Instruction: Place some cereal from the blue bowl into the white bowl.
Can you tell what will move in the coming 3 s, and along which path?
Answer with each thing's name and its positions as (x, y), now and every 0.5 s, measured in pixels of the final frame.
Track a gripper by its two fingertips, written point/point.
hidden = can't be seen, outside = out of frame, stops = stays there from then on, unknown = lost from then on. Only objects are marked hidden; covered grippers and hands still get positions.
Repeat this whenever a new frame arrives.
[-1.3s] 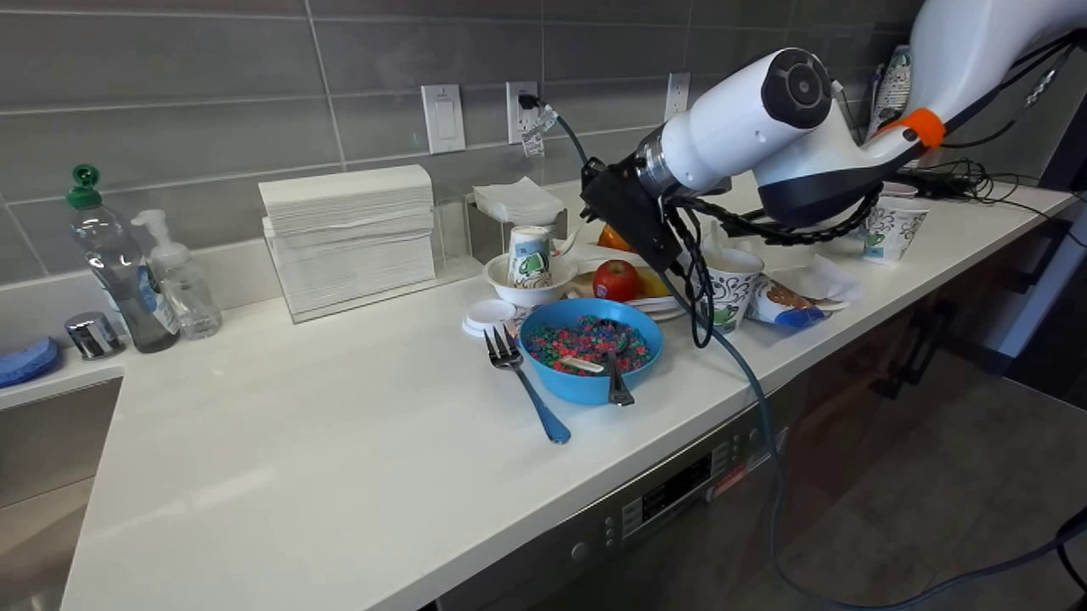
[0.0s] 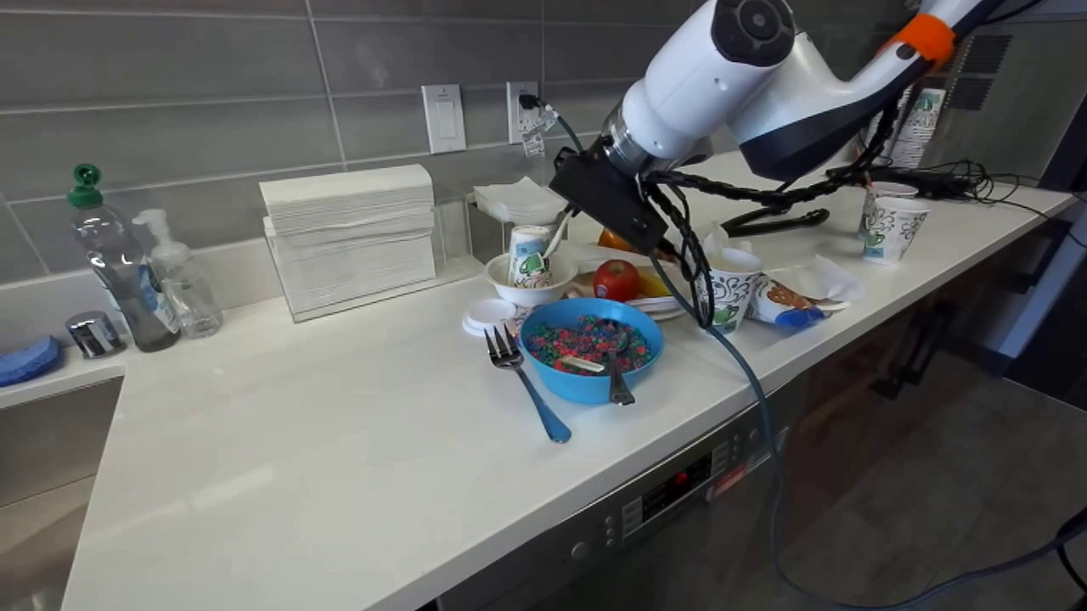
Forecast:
white plastic spoon: (552, 246) (544, 227) (564, 278) (586, 316) (580, 321) stops
gripper: (571, 210)/(568, 208) (553, 191)/(550, 189) (564, 247)/(562, 245) (586, 289)/(583, 288) (576, 295)/(570, 293) (589, 291)/(554, 281) (621, 292)/(557, 266)

